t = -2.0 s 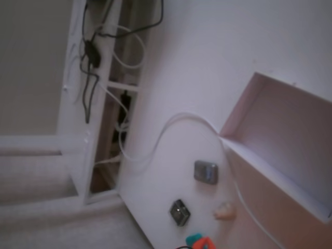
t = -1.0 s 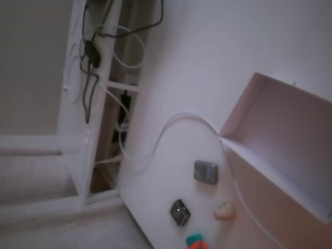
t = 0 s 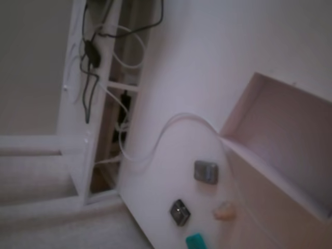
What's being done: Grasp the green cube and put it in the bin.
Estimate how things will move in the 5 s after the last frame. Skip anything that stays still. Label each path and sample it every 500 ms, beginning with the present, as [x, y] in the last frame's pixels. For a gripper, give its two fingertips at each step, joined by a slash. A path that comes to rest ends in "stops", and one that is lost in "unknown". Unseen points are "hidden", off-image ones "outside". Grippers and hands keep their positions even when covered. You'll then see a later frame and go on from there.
green dental floss box: [197, 245] [197, 245] [197, 245] [197, 245] [200, 245] [203, 243] [204, 242] [200, 209] [195, 168] [252, 128] [260, 128]
orange robot gripper: outside outside [185, 248]/[200, 244] [179, 245]/[204, 238] [187, 244]/[211, 237] [192, 244]/[210, 239] [195, 244]/[211, 239] [188, 208]/[211, 208] [180, 162]/[211, 170] [230, 114]/[269, 135] [238, 112]/[278, 135]

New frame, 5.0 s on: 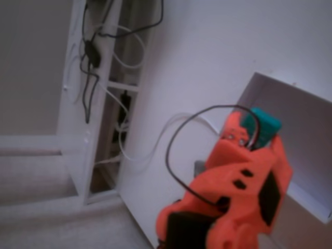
green dental floss box: [260, 128] [279, 128] stops
orange robot gripper: [238, 112]/[278, 135] [169, 135]/[217, 148] [167, 183]/[210, 191] [165, 230]/[204, 233] [193, 242]/[207, 243] [204, 245]/[208, 244] stops

